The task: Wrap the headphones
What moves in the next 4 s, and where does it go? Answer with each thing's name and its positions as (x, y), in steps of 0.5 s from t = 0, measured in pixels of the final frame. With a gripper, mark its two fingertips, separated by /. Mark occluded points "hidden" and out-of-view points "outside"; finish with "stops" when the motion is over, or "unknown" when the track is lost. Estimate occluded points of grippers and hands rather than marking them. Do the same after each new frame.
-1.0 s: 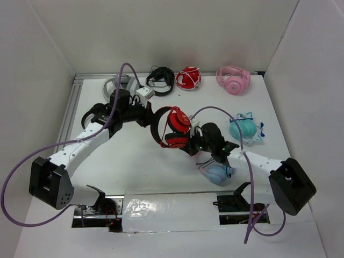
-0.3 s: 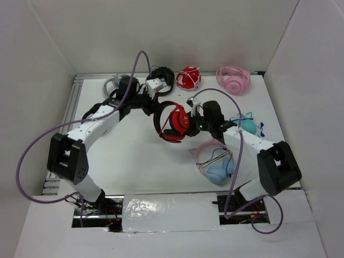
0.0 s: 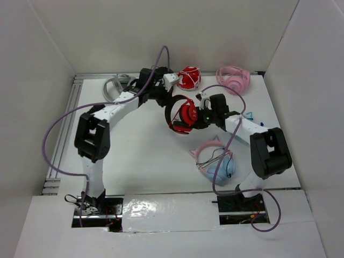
robot's left gripper: (174, 103)/(174, 103) (180, 100)/(180, 100) (179, 103)/(179, 103) (176, 99)/(182, 108) (173, 102)/(180, 114) (169, 99)/(178, 110) (170, 99)/(178, 110) (164, 84)/(177, 92) (134, 130)/(151, 130)
robot's right gripper: (189, 126)/(189, 126) (195, 126)/(195, 126) (194, 128)/(194, 128) (191, 124)/(191, 124) (194, 124)/(194, 124) (195, 122)/(198, 124) (203, 123)/(207, 125) (214, 106)/(221, 108) (226, 114)/(243, 121)

